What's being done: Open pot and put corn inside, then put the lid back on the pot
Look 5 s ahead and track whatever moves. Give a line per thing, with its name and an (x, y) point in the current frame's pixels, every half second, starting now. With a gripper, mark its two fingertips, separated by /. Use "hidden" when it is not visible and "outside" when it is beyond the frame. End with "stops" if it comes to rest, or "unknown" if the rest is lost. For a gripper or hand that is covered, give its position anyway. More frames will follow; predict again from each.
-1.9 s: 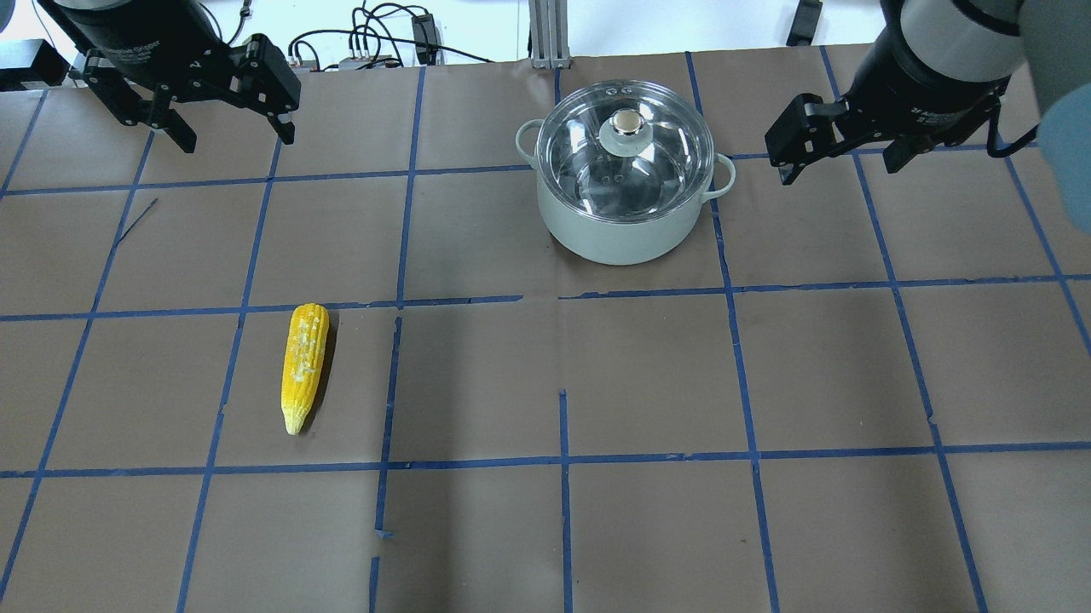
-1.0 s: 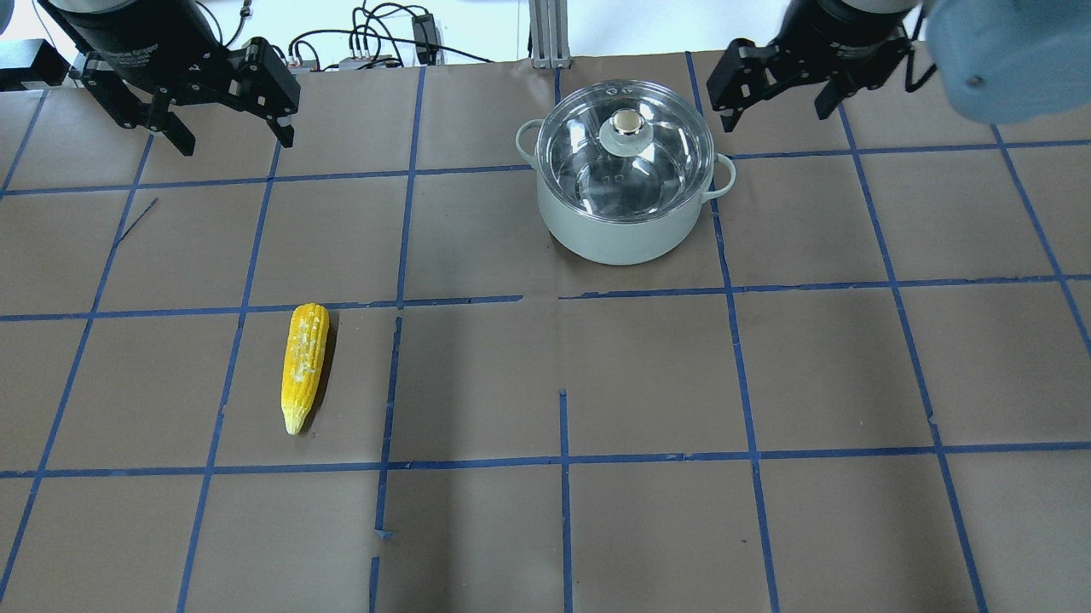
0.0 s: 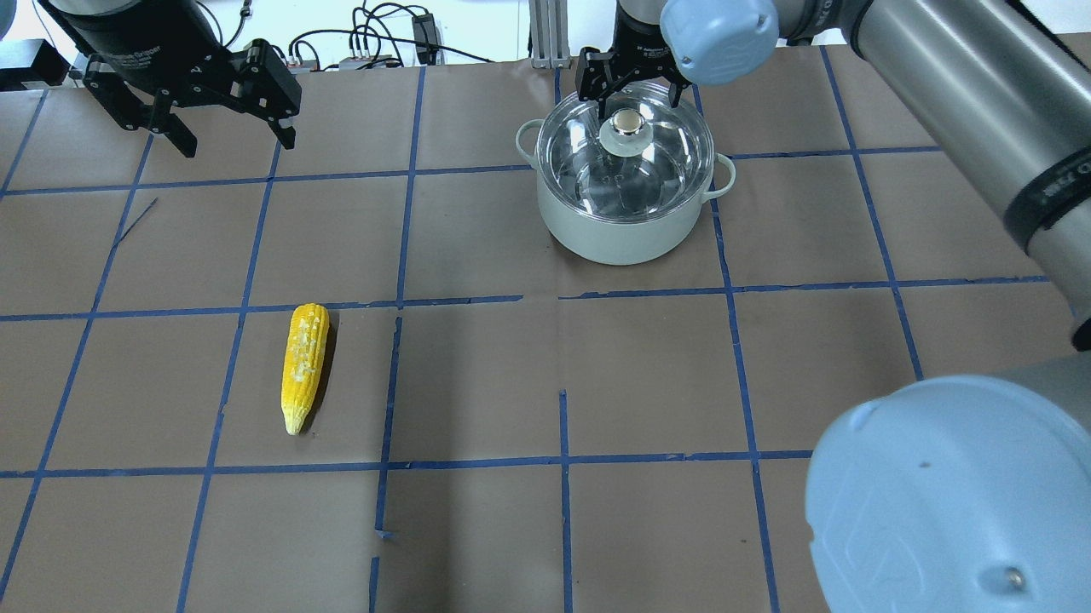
glass pot lid with knob: (626, 150) (626, 150) (626, 150) (626, 150) (626, 150) (625, 150) (621, 147) (634, 108) (700, 63) (742, 71) (781, 80)
robot's left gripper: (195, 149)/(287, 141) (194, 148)/(286, 140) (193, 148)/(285, 141) (193, 147)/(285, 140) (192, 148)/(285, 140) (195, 147)/(287, 140) (195, 147)/(287, 139) (204, 173)/(291, 166) (233, 246)/(305, 243) (257, 329)/(319, 329) (281, 358)/(339, 360)
robot's right gripper: (603, 113)/(670, 104) (599, 128)/(664, 118) (602, 130)/(659, 121) (604, 132)/(654, 124) (607, 132)/(650, 125) (608, 132)/(646, 126) (603, 128)/(637, 122) (613, 82)/(651, 76) (682, 33)/(728, 24) (734, 30)/(788, 20) (757, 36)/(815, 24)

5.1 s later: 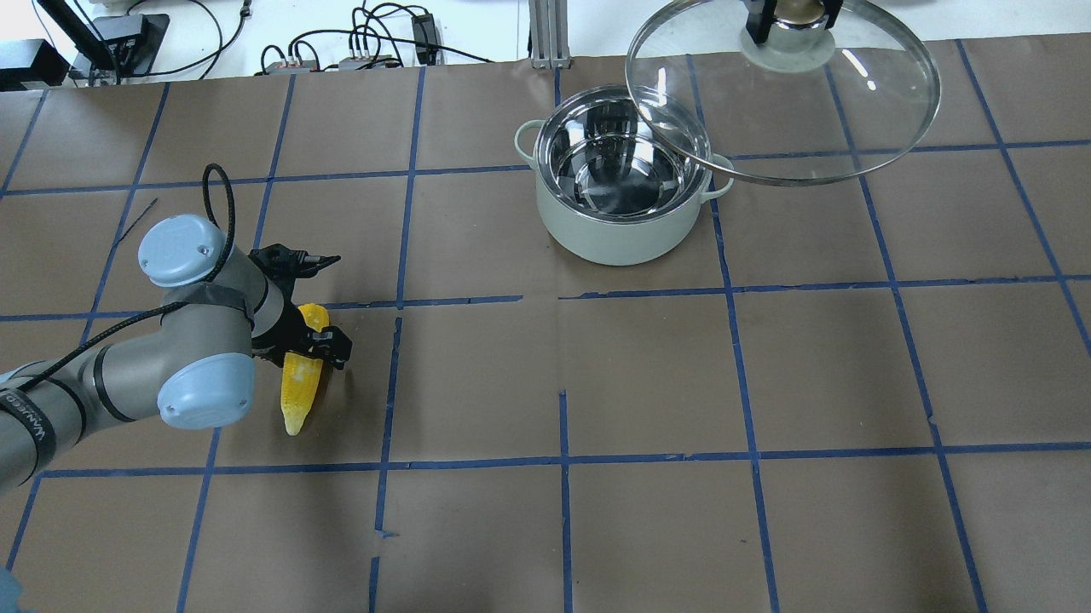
glass pot lid with knob: (784, 83) (828, 173) (853, 234) (859, 245) (851, 251) (846, 253) (846, 254) (847, 254) (847, 254) (817, 232) (776, 204)
yellow corn cob: (303, 366) (300, 345) (330, 284) (409, 190) (516, 139) (552, 137) (578, 139) (591, 148) (630, 163) (642, 168) (643, 168)
robot's left gripper: (282, 359)/(339, 361) (291, 359)/(317, 361) (303, 286)/(321, 286) (387, 180)/(404, 179) (510, 123)/(527, 123) (546, 119)/(564, 121) (573, 121)/(590, 121) (583, 130)/(599, 129) (568, 136)/(616, 134) (528, 115)/(592, 112) (417, 116)/(486, 117)
robot's right gripper: (758, 40)/(817, 28) (795, 126)/(852, 116) (836, 209)/(893, 203) (839, 217)/(896, 210) (830, 220)/(885, 213) (824, 222)/(879, 216) (824, 222)/(879, 215) (826, 222)/(880, 215) (826, 222)/(881, 215) (824, 215)/(879, 208) (767, 183)/(816, 176)

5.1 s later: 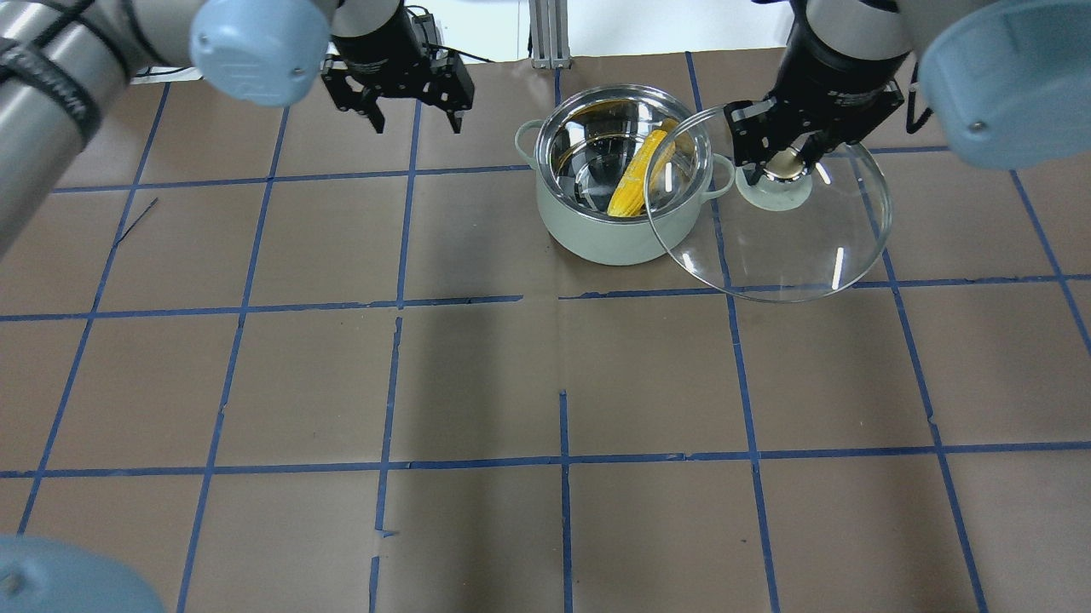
glass pot lid with knob: (769, 199) (704, 171) (667, 160) (647, 159) (627, 159) (620, 157) (623, 155) (624, 145) (625, 130) stops
robot's left gripper: (390, 124)/(461, 124) (255, 164)/(342, 157) (211, 167)/(304, 162) (192, 150)/(287, 143) stops
robot's right gripper: (753, 178)/(800, 170) (684, 149)/(726, 142) (633, 132)/(670, 124) (605, 145)/(639, 138) (603, 146)/(637, 138) (605, 144)/(638, 136) (607, 139)/(642, 131) (608, 123)/(642, 115) (611, 106)/(646, 97) (608, 99)/(643, 90) (607, 112)/(641, 103)

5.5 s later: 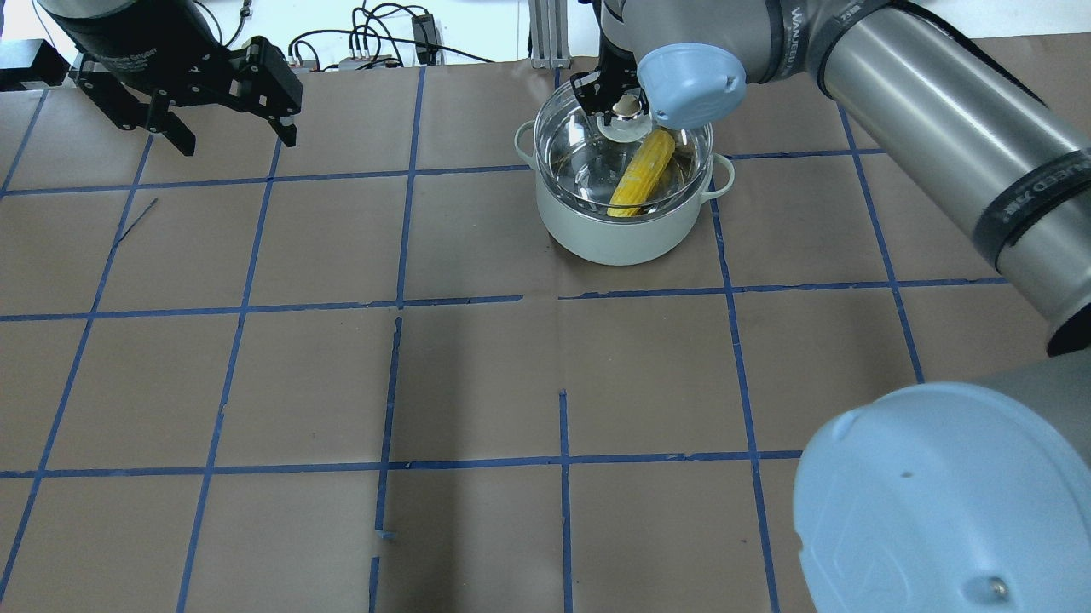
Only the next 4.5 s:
robot's right gripper: (608, 119)/(642, 110) (607, 123)/(641, 114) (608, 130)/(641, 121) (608, 131)/(642, 122) (605, 131)/(644, 121) (606, 123)/(669, 107) (678, 124)/(751, 110) (752, 156)/(836, 143) (780, 113)/(872, 99) (791, 108)/(886, 94)

